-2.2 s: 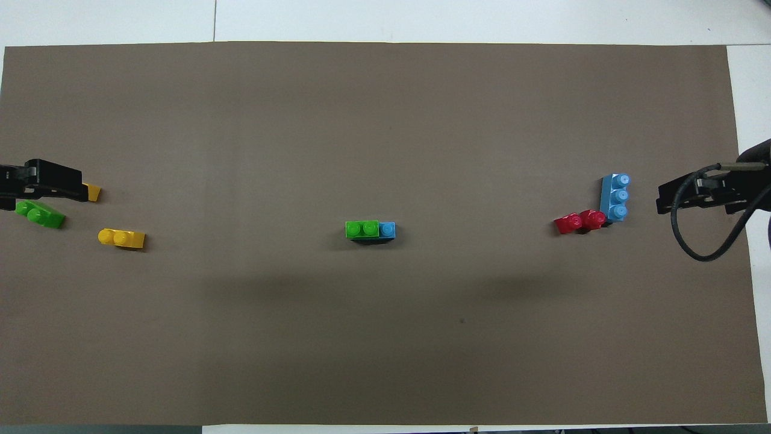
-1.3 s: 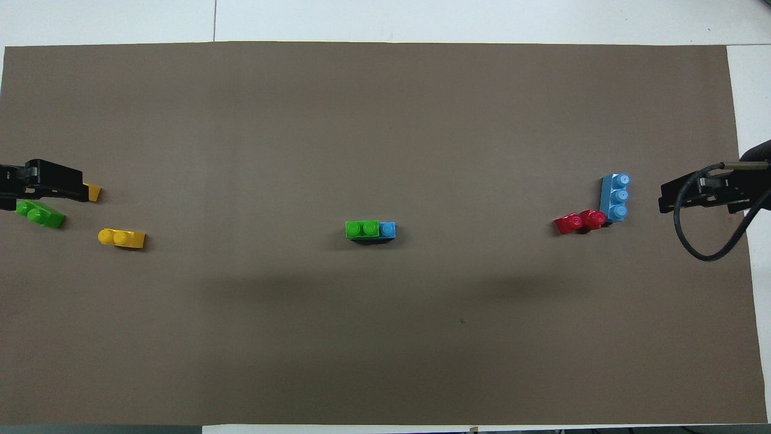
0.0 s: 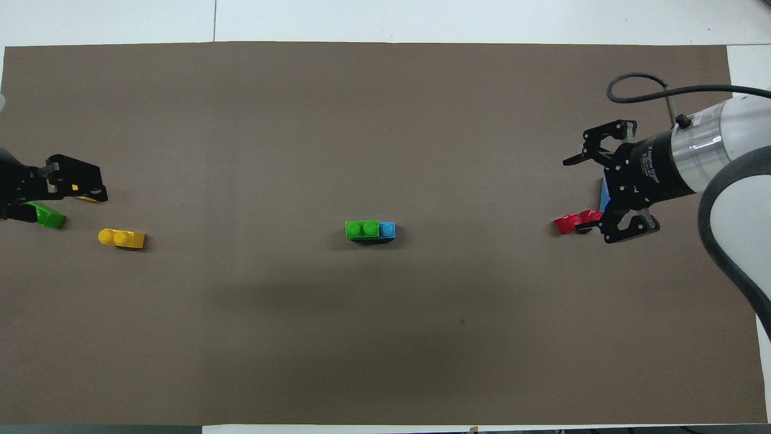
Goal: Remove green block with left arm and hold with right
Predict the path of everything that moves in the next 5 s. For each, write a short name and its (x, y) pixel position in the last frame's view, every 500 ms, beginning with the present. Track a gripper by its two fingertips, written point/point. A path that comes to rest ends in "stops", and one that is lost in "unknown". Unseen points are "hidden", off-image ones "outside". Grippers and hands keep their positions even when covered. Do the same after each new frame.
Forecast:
robot's left gripper: (98, 193)/(31, 212) (170, 205)/(112, 238) (246, 208)/(208, 257) (286, 204)/(271, 261) (325, 205)/(322, 256) (333, 202)/(336, 250) (338, 199)/(344, 246) (351, 211)/(357, 255) stops
robot's right gripper: (580, 224)/(568, 166) (524, 234)/(517, 180) (468, 235)/(463, 184) (431, 237)/(427, 190) (418, 248)/(412, 203) (403, 250)/(399, 205) (396, 252)/(392, 209) (395, 254)/(392, 213) (393, 252)/(390, 218) (391, 248)/(389, 222) (390, 243)/(389, 228)

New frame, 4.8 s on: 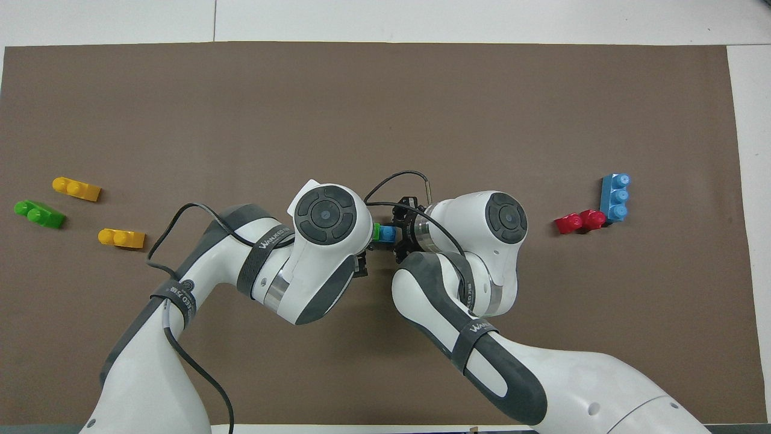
green block: (364, 231) (364, 234) (365, 234) (335, 218) (272, 207) (199, 192) (155, 189) (140, 183) (150, 180) stops
long blue block: (371, 234) (371, 236) (371, 236) (373, 232) (400, 193) (473, 155) (522, 161) (541, 181) (553, 194) (553, 198) (558, 198)
robot's left gripper: (352, 213)/(359, 256) (352, 217)/(357, 251) (353, 225)/(355, 241) (325, 210)/(328, 228) (263, 195)/(262, 214) (189, 179)/(184, 197) (152, 175)/(145, 192) (136, 169)/(128, 184) (149, 166)/(142, 180) (144, 167)/(137, 180) (151, 164)/(133, 186)
robot's right gripper: (390, 244)/(389, 227) (390, 243)/(389, 228) (390, 243)/(389, 228) (391, 241)/(390, 225) (415, 198)/(415, 181) (493, 164)/(491, 146) (530, 175)/(528, 158) (554, 190)/(553, 174) (567, 202)/(564, 187) stops

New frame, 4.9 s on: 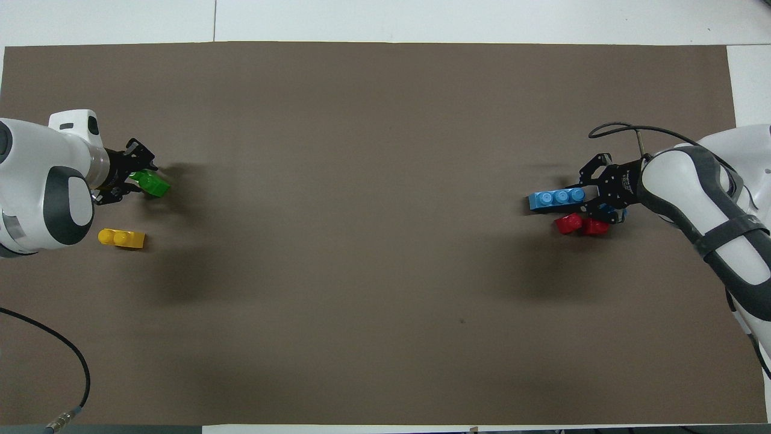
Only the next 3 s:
robot's left gripper: (150, 167)/(136, 185) (146, 149)/(120, 183) (137, 145)/(103, 178) (127, 148)/(81, 174) (101, 179)/(41, 195) (99, 220)/(34, 227) (96, 226)/(30, 230)
robot's right gripper: (571, 205)/(567, 189) (570, 202)/(568, 187) (572, 202)/(566, 168) (591, 194)/(578, 151) (645, 185)/(607, 148) (707, 174)/(646, 164) (726, 179)/(660, 181)

